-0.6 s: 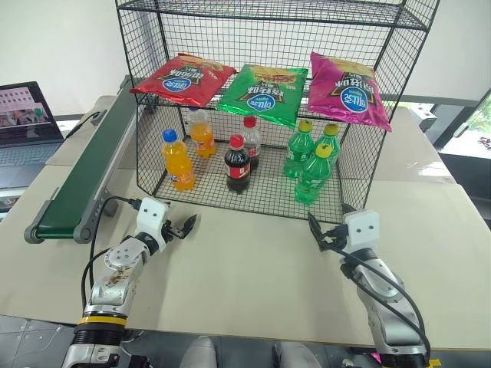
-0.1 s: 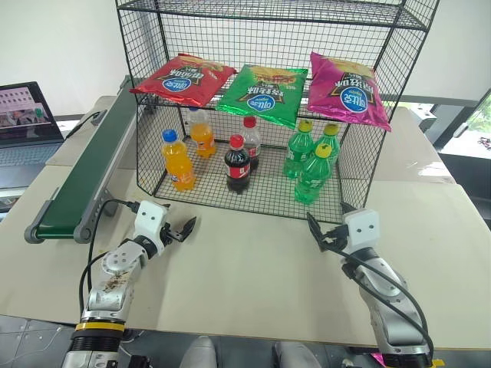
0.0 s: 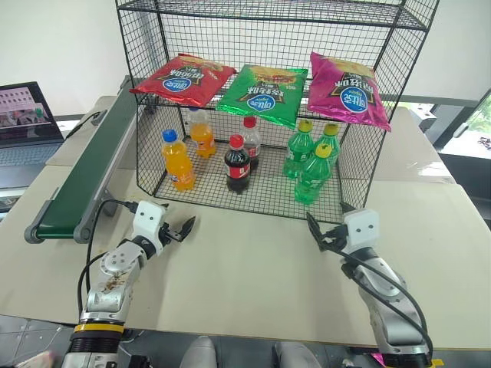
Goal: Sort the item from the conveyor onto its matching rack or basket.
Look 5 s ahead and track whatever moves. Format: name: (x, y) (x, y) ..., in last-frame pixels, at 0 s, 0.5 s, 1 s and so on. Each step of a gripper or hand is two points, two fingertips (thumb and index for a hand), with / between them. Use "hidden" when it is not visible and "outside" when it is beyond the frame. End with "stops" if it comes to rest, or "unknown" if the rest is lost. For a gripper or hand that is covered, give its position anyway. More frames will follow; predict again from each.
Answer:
green chip bag: (263, 94) (250, 71) (135, 49) (130, 74) (122, 98) (107, 118) (97, 138) (85, 161) (68, 191) (54, 215) (83, 189)
left gripper: (169, 203)/(196, 215) (169, 201)/(196, 213) (169, 199)/(196, 211) (168, 201)/(195, 213) (164, 203)/(191, 215) (129, 209)/(154, 219) (39, 209)/(46, 222) (27, 226)/(42, 253) (33, 221)/(48, 246) (34, 225)/(44, 243) (73, 190)/(76, 197)
right gripper: (307, 212)/(340, 202) (304, 211)/(338, 201) (302, 209)/(336, 199) (301, 209)/(335, 199) (297, 211)/(329, 198) (272, 219)/(296, 194) (236, 232)/(244, 188) (227, 228)/(230, 180) (226, 226)/(229, 176) (226, 224)/(230, 174) (235, 212)/(247, 168)
human hand: (52, 353)/(48, 362) (144, 162)/(138, 174) (81, 2)/(75, 6) (103, 60)/(98, 65) (120, 107)/(116, 112) outside outside outside outside outside outside

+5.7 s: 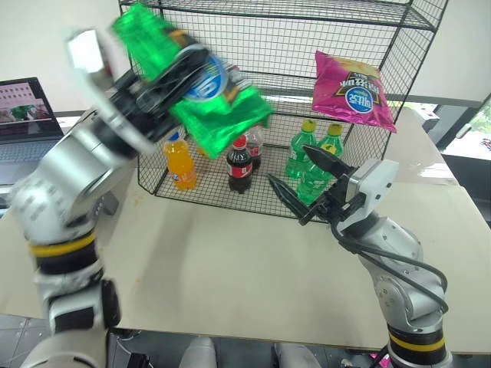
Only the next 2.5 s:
green chip bag: (196, 81) (273, 77) (265, 95) stops
left gripper: (206, 50)/(209, 58) (269, 43)/(271, 51) (256, 84)/(257, 90) (256, 85)/(256, 94) (258, 82)/(253, 104) (254, 90)/(243, 122)
right gripper: (267, 174)/(302, 146) (278, 167)/(319, 142) (280, 163)/(324, 138) (283, 156)/(328, 131) (285, 156)/(330, 131) (285, 162)/(327, 138)

